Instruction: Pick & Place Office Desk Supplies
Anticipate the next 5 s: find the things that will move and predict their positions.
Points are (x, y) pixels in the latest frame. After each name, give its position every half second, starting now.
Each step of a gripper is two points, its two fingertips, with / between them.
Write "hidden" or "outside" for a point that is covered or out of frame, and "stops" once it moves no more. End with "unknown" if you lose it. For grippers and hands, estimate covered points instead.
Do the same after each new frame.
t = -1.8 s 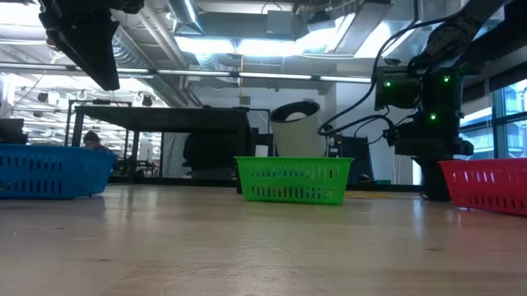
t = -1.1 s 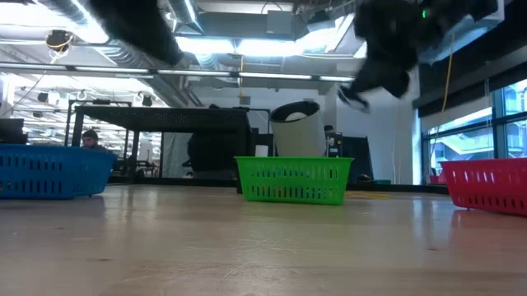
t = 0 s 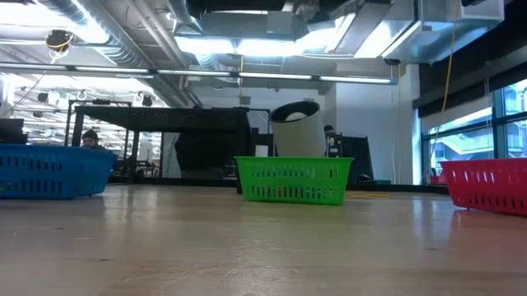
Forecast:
robot's left gripper: (283, 1)/outside outside outside outside (221, 61)/(221, 60) (74, 129)/(74, 129) (37, 151)/(38, 154) (38, 137)/(41, 144) (80, 107)/(84, 110) (101, 99)/(105, 103) (106, 97)/(111, 101)
robot's right gripper: outside outside outside outside outside outside outside outside (281, 19)/(282, 35) (368, 100)/(372, 101) (377, 163)/(384, 163)

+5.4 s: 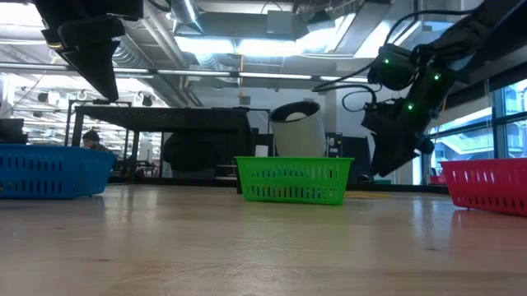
yellow cable: (364, 195) (364, 195) (364, 195) (364, 195) (360, 178) (342, 135) (325, 90) (315, 54) (310, 53) (315, 49) (331, 49)
robot's left gripper: (110, 95)/(116, 99) (116, 93)/(122, 97) (118, 93)/(123, 97) (116, 94)/(122, 98) (115, 97)/(121, 100) (126, 94)/(133, 96) (170, 77)/(176, 74) (241, 24)/(248, 15) outside outside (311, 2)/outside
robot's right gripper: (370, 175)/(379, 177) (362, 199)/(376, 199) (364, 202)/(370, 202) (365, 202)/(365, 202) (359, 174)/(359, 174) (342, 121)/(342, 121) (326, 65)/(326, 65) (326, 2)/(326, 2) outside stops

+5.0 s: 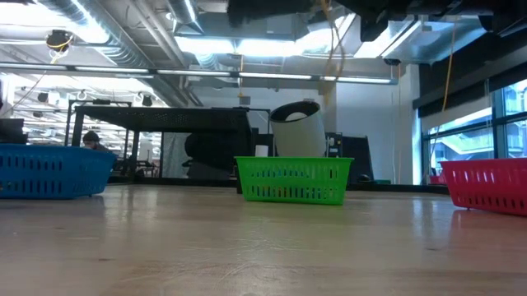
yellow cable: (331, 49) (328, 56) (319, 52) (277, 73) (219, 95) (104, 117) (76, 118) (46, 129) hidden hidden hidden
robot's left gripper: (311, 2)/outside (331, 5)/outside outside (332, 4)/(332, 4) (240, 38)/(240, 38) (124, 86)/(124, 86) (71, 84)/(71, 84) (47, 90)/(47, 90) (48, 112)/(50, 113) (51, 115)/(59, 117) (47, 120)/(48, 118)
robot's right gripper: outside outside outside outside (319, 0)/(317, 18) stops

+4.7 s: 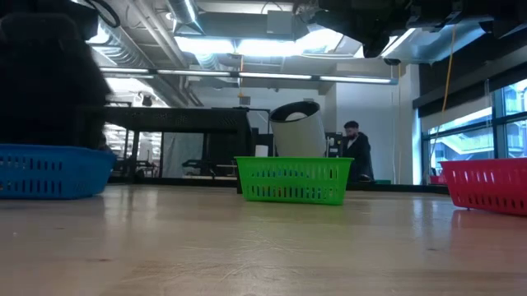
blue plastic basket: (53, 171) (53, 171) (53, 171) (51, 172) (62, 171) (85, 165) (92, 158) (97, 144) (117, 111) (138, 78) (146, 62)
robot's left gripper: (51, 115)/(60, 117) (50, 119)/(46, 117) (94, 145)/(112, 141) (101, 164)/(118, 163) (97, 172)/(106, 172) (122, 160)/(123, 159) (104, 155)/(102, 154) (102, 144)/(101, 144) (198, 11)/(198, 11) (177, 32)/(177, 32) (144, 65)/(144, 65)
robot's right gripper: (319, 4)/(317, 20) (319, 4)/(317, 20) (319, 4)/(317, 20) (319, 4)/(317, 20) (319, 5)/(317, 21) (320, 6)/(317, 21) (319, 6)/(317, 22) (319, 6)/(317, 22) (319, 6)/(317, 21) (320, 7)/(317, 22) (317, 19)/(316, 32)

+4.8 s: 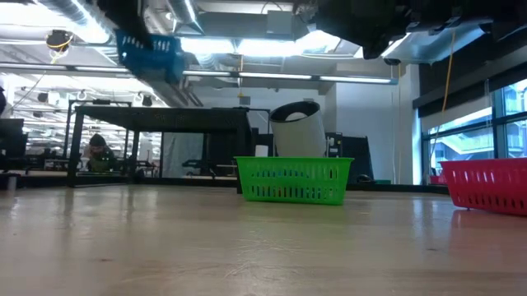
blue plastic basket: (150, 58) (141, 68) (133, 79) (124, 90) (120, 92) stops
robot's left gripper: (155, 48)/(155, 48) (138, 81)/(138, 81) (134, 86)/(134, 86) (128, 88)/(127, 89) (128, 88)/(126, 89) (127, 87)/(126, 89) (127, 87)/(127, 89) (136, 70)/(138, 70) (191, 33)/(192, 22) (227, 71)/(217, 64) (260, 147)/(253, 156)
robot's right gripper: (319, 12)/(317, 26) (317, 29)/(316, 40) (318, 33)/(316, 44) (318, 33)/(316, 44) (318, 33)/(316, 44) (318, 33)/(316, 44) (318, 34)/(316, 44) (318, 34)/(316, 44) (318, 33)/(316, 44) (320, 19)/(318, 34) (322, 22)/(320, 36)

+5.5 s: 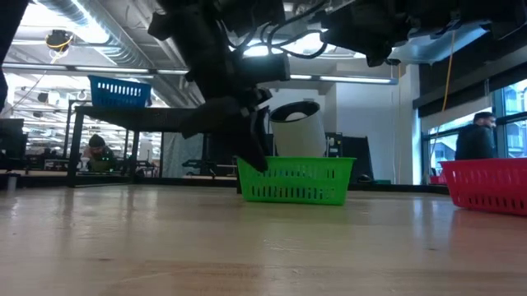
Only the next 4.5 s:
green plastic basket: (295, 179) (282, 179) (228, 175) (208, 171) (212, 176) (212, 177) (212, 177) (230, 177) (236, 171) (224, 120)
robot's left gripper: (269, 163)/(265, 169) (261, 171)/(260, 172) (171, 159)/(169, 159) (154, 150)/(151, 150) (173, 147)/(165, 150) (229, 126)/(233, 125) (254, 147)/(266, 146) (250, 170)/(259, 171) (245, 173)/(246, 173) (209, 106)/(209, 106)

